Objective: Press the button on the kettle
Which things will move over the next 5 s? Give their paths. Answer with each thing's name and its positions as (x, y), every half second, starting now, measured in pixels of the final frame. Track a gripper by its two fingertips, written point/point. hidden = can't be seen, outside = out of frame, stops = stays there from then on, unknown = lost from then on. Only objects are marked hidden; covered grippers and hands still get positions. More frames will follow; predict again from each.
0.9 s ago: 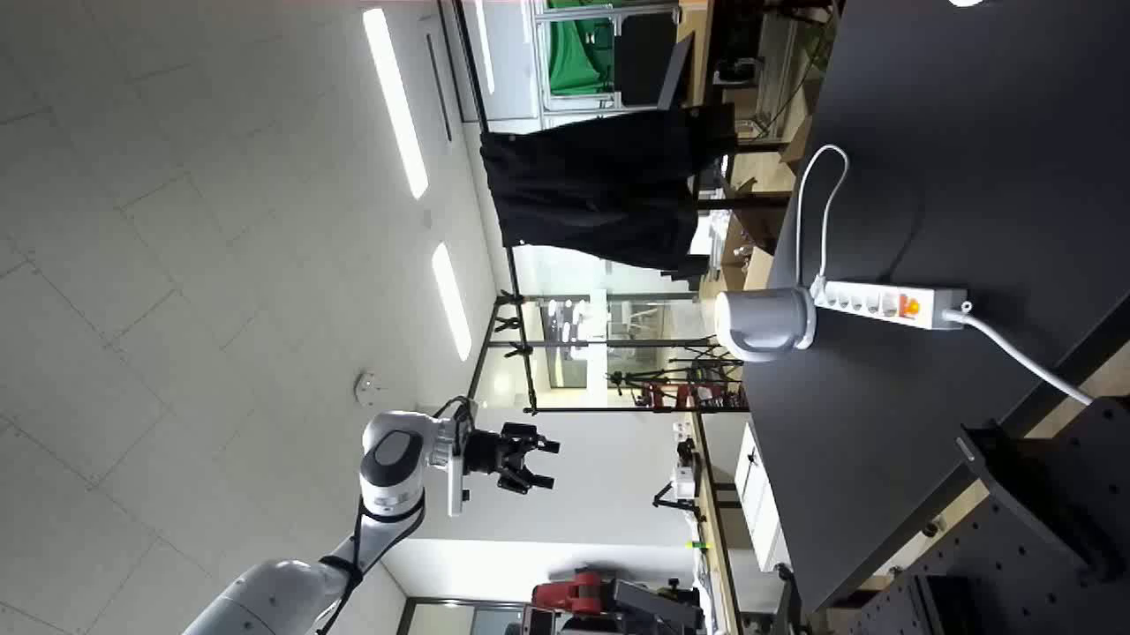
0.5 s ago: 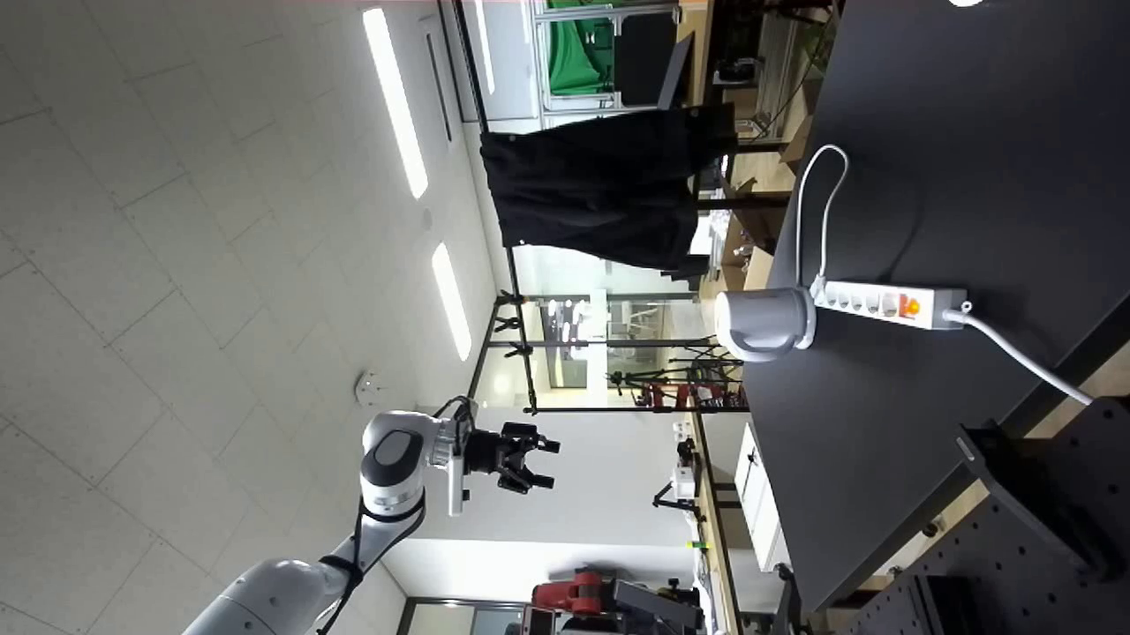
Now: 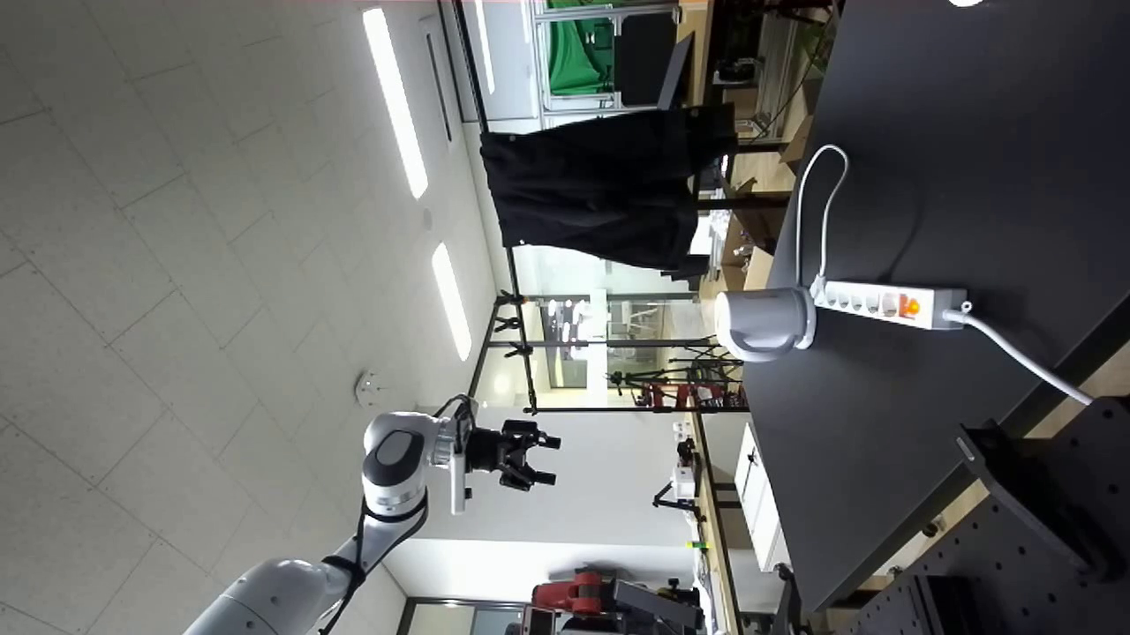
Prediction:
gripper: (560, 445)/(555, 479) (587, 410)/(587, 440) (609, 386)/(611, 398) (620, 389)/(620, 390) (619, 383)/(619, 383) (639, 366)/(639, 366) (678, 364)/(678, 364) (681, 364)/(681, 365) (694, 359)/(694, 359) (721, 362)/(721, 362) (723, 355)/(723, 355)

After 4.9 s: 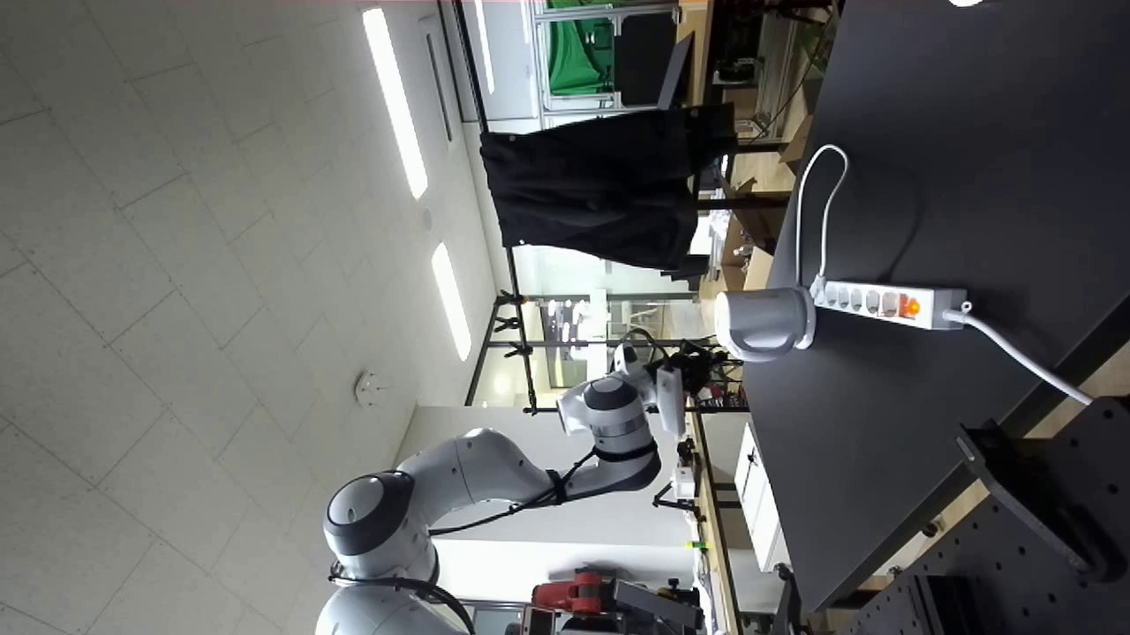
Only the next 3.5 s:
gripper: (723, 356)/(723, 356) (727, 353)/(727, 354) (731, 350)/(731, 351) (733, 350)/(733, 350) (731, 348)/(731, 349) (695, 337)/(695, 337) (669, 324)/(670, 336) (660, 323)/(664, 352)

